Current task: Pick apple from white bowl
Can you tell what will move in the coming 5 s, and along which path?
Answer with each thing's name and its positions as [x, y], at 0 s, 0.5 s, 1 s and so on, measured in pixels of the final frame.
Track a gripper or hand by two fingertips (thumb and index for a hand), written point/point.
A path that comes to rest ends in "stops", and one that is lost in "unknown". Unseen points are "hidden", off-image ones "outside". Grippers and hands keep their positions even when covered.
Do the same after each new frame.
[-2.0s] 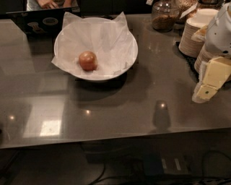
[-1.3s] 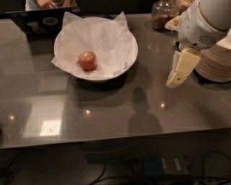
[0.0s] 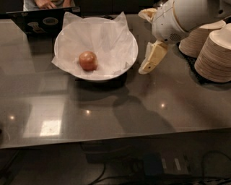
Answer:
robot gripper: [141, 73]/[139, 14] [127, 66]/[125, 11] [117, 63]/[112, 11] [105, 56]/[101, 24] [100, 55]/[94, 30] [97, 57]/[91, 34] [94, 61]/[90, 38] [91, 64]/[88, 41] [88, 67]/[84, 45] [86, 69]/[82, 48] [85, 69]/[82, 49]
human hand on the left: [56, 7]/[52, 9] [56, 7]/[53, 8] [57, 7]/[53, 9] [56, 7]/[52, 9] [55, 7]/[51, 9] [53, 7]/[49, 8] [50, 5]/[46, 7] [44, 7]/[40, 9] [50, 7]/[45, 9] [55, 7]/[50, 9] [55, 7]/[51, 9]
human hand on the right: [63, 8]/[66, 10] [64, 8]/[66, 10] [64, 8]/[66, 10] [63, 8]/[66, 10] [63, 8]/[65, 10] [61, 8]/[64, 10] [58, 8]/[61, 10] [55, 8]/[58, 10] [58, 8]/[61, 10] [61, 8]/[64, 10] [62, 8]/[65, 10]

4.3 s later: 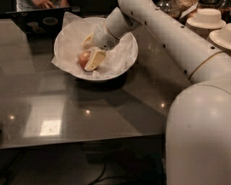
red apple: [88, 61] [88, 61] [88, 61] [88, 61] [86, 61] [84, 56] [89, 54] [94, 55] [104, 63] [107, 61] [106, 59]
robot gripper: [86, 69]/[82, 48] [86, 69]/[82, 49] [85, 69]/[82, 50] [85, 69]/[82, 50] [84, 67]/[80, 48] [84, 62]/[77, 42] [90, 60]/[82, 39] [99, 46]/[96, 38] [110, 40]/[109, 37] [114, 41]/[112, 38] [114, 48]/[112, 33]

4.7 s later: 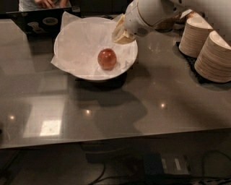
robot gripper: [113, 41]/[112, 38] [114, 51]/[112, 31] [112, 56]/[111, 30] [109, 56]/[109, 34] [106, 51]/[106, 42] [104, 61]/[105, 35] [103, 62]/[103, 36] [101, 61]/[101, 40] [101, 65]/[101, 42] [101, 69]/[101, 44] [101, 71]/[101, 46]
human hand on the left: [55, 7]/[51, 8] [55, 7]/[51, 8] [51, 7]/[47, 9] [46, 8]/[41, 10] [43, 8]/[38, 10] [51, 8]/[47, 9] [53, 7]/[48, 9] [52, 7]/[48, 9] [53, 7]/[50, 9] stops

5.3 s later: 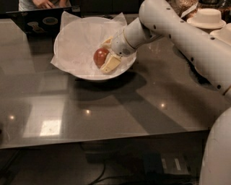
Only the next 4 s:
red apple: [103, 58] [102, 60] [102, 60] [103, 59] [104, 57] [107, 49] [106, 44] [105, 40] [109, 40]
robot gripper: [102, 71]/[101, 47] [100, 71]/[99, 50] [99, 71]/[99, 50] [99, 70]/[100, 49] [101, 68]/[101, 47] [103, 61]/[104, 40] [104, 56]/[104, 34] [104, 53]/[101, 29] [109, 53]/[104, 27]

